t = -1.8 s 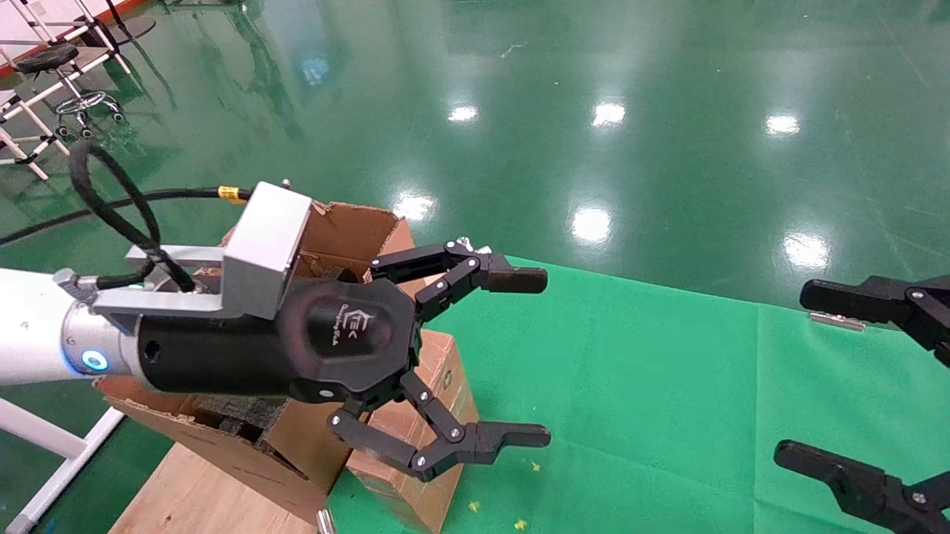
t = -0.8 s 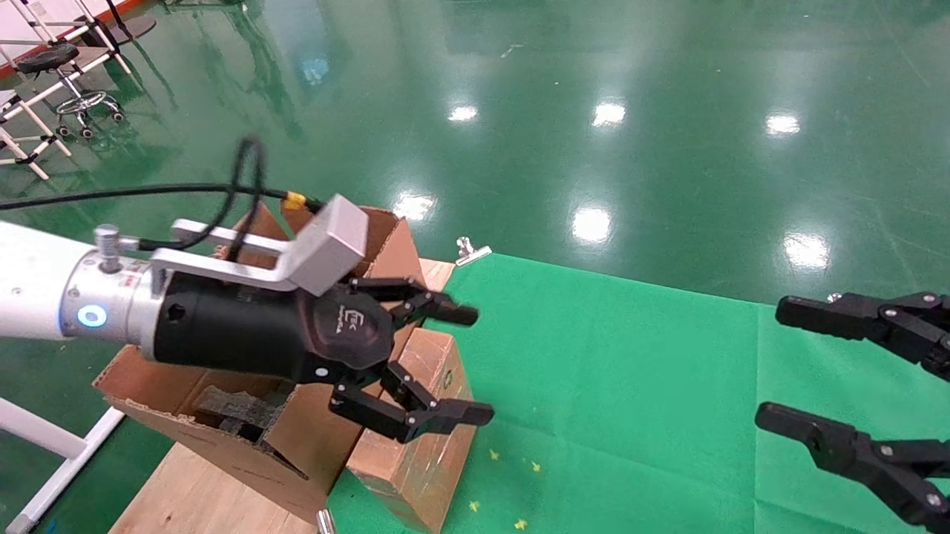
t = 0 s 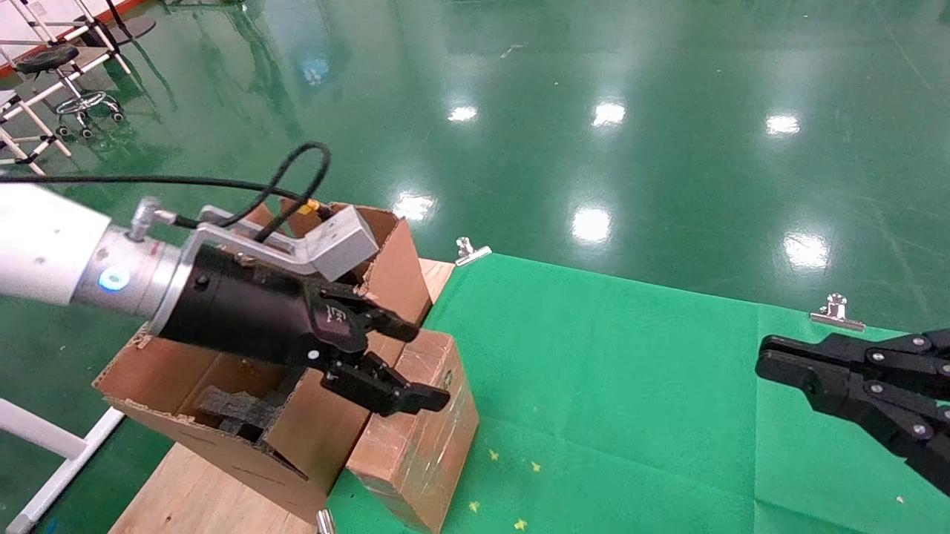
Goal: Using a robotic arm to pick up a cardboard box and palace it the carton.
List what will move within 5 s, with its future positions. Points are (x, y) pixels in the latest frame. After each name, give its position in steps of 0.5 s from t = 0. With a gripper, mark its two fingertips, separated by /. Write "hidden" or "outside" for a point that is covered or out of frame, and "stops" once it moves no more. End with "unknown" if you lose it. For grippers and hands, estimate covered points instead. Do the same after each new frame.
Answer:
small cardboard box: (414, 430) (414, 430) (414, 430) (417, 431) (419, 432) (422, 433) (442, 399) (383, 123) (233, 195) (187, 255) (202, 300)
robot's left gripper: (444, 400)/(428, 340) (423, 413)/(395, 365) (423, 441)/(392, 393) (431, 448)/(399, 400) (430, 445)/(403, 404) (427, 438)/(412, 415) (433, 360)/(427, 351) (348, 140)/(341, 133) (197, 168)/(190, 163) (174, 247)/(167, 244) (176, 273)/(170, 270)
robot's right gripper: (906, 412)/(909, 390) (906, 405)/(907, 397) (906, 405)/(907, 397) (906, 412)/(910, 390) (913, 444)/(924, 366) (938, 486)/outside outside stops

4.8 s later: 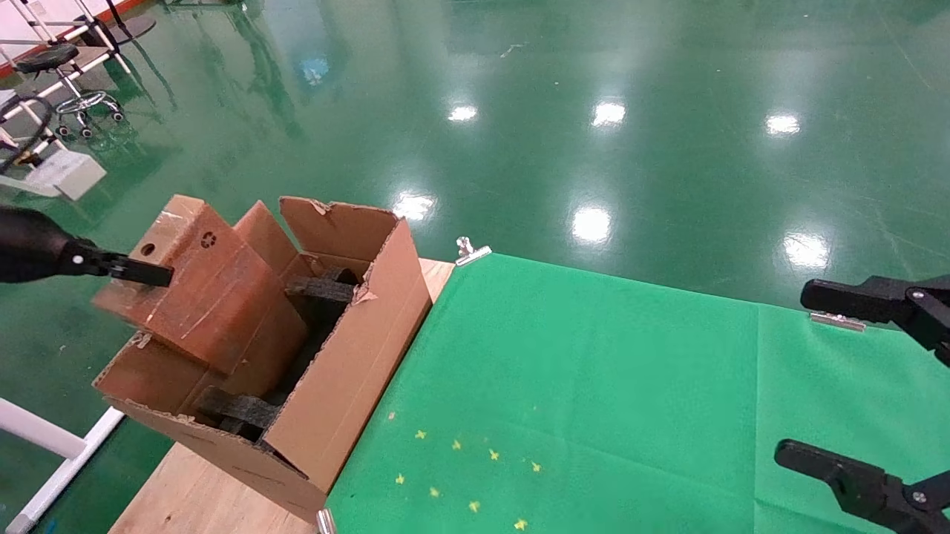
small cardboard box: (192, 286) (202, 298) (208, 307) (218, 322) (235, 332) (242, 339) (246, 343) (248, 344) (291, 381) stops
robot's left gripper: (178, 267)/(172, 265) (173, 275)/(166, 273) (185, 290)/(179, 288) (201, 310)/(195, 308) (223, 320)/(217, 319) (234, 333)/(229, 331) (240, 338)/(235, 336) (241, 338)/(230, 334) (245, 330)/(219, 321) (279, 260)/(243, 247) (369, 198)/(339, 187)

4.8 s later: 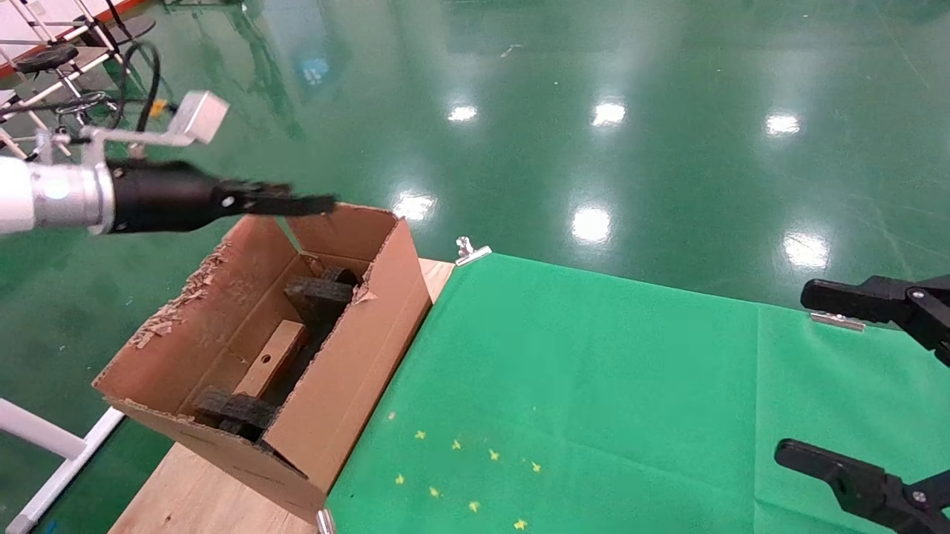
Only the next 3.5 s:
robot's left gripper: (334, 213)/(300, 200) (395, 191)/(369, 185) (422, 204)/(399, 189) (466, 236)/(446, 201) (502, 286)/(488, 223) (530, 368)/(525, 263) (543, 437)/(544, 301) (541, 428)/(542, 296)

